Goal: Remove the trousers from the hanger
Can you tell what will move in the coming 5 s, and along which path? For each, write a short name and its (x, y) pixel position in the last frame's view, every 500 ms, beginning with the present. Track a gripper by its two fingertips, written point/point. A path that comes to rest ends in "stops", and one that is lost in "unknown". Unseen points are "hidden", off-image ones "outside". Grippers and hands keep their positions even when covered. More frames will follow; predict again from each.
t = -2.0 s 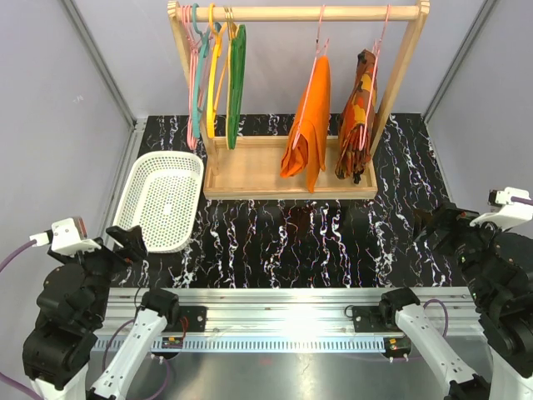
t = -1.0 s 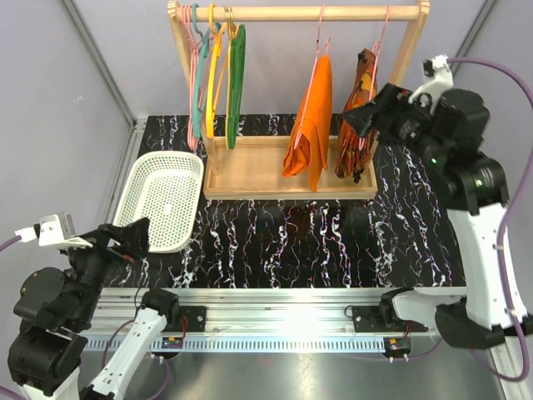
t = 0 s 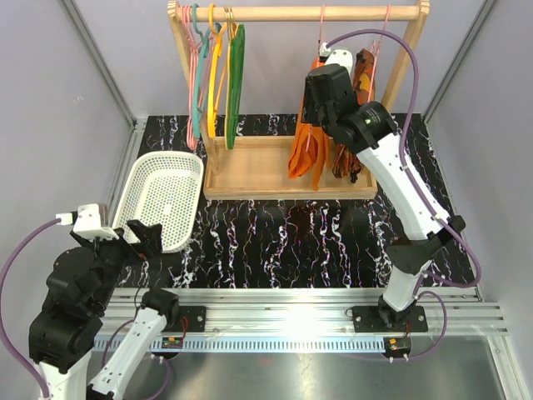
orange trousers: (311, 128) (310, 123) (316, 131) (323, 110) (323, 158) (292, 171) (294, 187) (304, 193) (305, 193) (300, 189) (309, 189)
pink wire hanger: (316, 84) (319, 85) (324, 82) (333, 70) (326, 112) (301, 133) (296, 157) (304, 163) (309, 160) (315, 158) (320, 158)
robot's left gripper: (124, 228)/(160, 224) (126, 231)/(161, 227) (141, 228)/(174, 228) (163, 226)/(192, 226) (168, 221)/(197, 220) (180, 218)/(208, 220) (221, 216)/(249, 230) (272, 223)/(301, 243) (279, 205)/(307, 219) (293, 203)/(312, 212) (294, 197)/(313, 205)
robot's right gripper: (309, 110)/(326, 111) (322, 113)/(322, 113) (326, 105)/(326, 105) (333, 84)/(333, 84) (329, 139)/(329, 139) (297, 164)/(297, 164) (296, 179)/(296, 179) (307, 187)/(307, 187) (307, 182)/(307, 182) (314, 182)/(314, 182) (315, 182)/(315, 182)

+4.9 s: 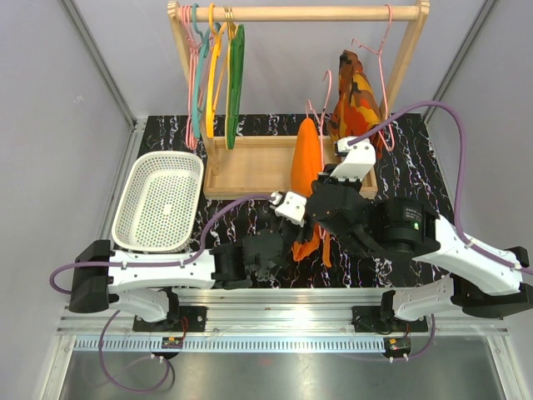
orange trousers: (310, 190) (301, 185) (292, 191) (291, 205) (289, 211) (273, 204) (245, 212) (218, 214) (180, 197) (138, 192) (122, 203)
pink wire hanger: (320, 158) (317, 158) (310, 167) (310, 180) (318, 195) (321, 204) (329, 209) (330, 203) (320, 187) (314, 180) (317, 175)
robot's left gripper: (295, 199)/(314, 207) (298, 196)/(301, 197) (286, 189)/(287, 189) (278, 190)/(279, 190) (278, 185)/(278, 185) (249, 170)/(249, 171) (209, 155)/(210, 156) (208, 182)/(209, 183) (146, 160)/(147, 160) (102, 157)/(103, 157) (90, 168)/(91, 167)
robot's right gripper: (315, 182)/(315, 182) (317, 184)/(317, 184) (317, 192)/(317, 192) (317, 199)/(317, 199) (325, 217)/(325, 217) (329, 229)/(329, 229) (335, 237)/(335, 237) (335, 228)/(335, 228) (323, 212)/(323, 212) (318, 206)/(318, 206) (322, 205)/(322, 205)

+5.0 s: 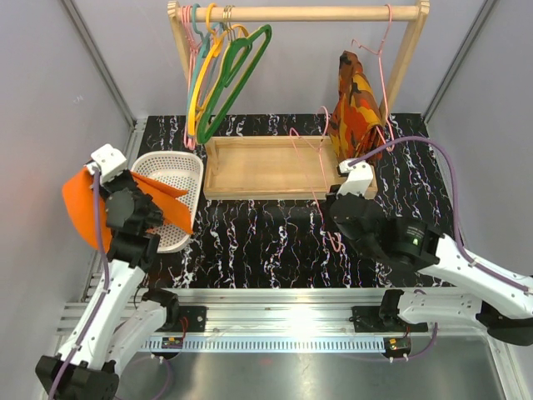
orange trousers: (121, 204) (137, 199) (147, 199) (154, 204) stops
pink wire hanger: (317, 175) (320, 175) (324, 175) (324, 175) (323, 177) (329, 172) (332, 165) (330, 159) (327, 129) (321, 104) (315, 82)
robot's left gripper: (95, 169)/(96, 169) (145, 166)/(146, 165) (178, 176)/(178, 176) (170, 174)/(170, 174) (181, 188)/(182, 188) (170, 193)/(188, 178) (144, 203)/(160, 183) (160, 233)/(173, 212) (121, 203)/(144, 180) (114, 231)/(144, 213) (115, 231)/(144, 214)
robot's right gripper: (323, 204)/(323, 204) (327, 204)/(327, 204) (332, 206)/(332, 206) (332, 207)/(332, 207) (331, 208)/(331, 208) (337, 202)/(337, 202) (336, 198)/(336, 198) (336, 191)/(336, 191) (331, 165)/(331, 165) (327, 107)/(327, 107) (318, 110)/(318, 110)

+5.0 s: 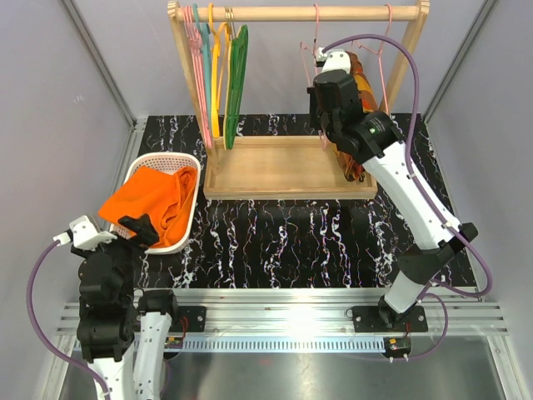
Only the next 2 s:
robot's left gripper: (115, 231)/(145, 214) (113, 225)/(146, 211) (111, 230)/(148, 221) (107, 234)/(144, 226) (104, 235)/(142, 227)
robot's right gripper: (317, 110)/(318, 110) (315, 137)/(349, 133) (367, 194)/(402, 192) (391, 212)/(428, 213) (391, 213)/(427, 215)

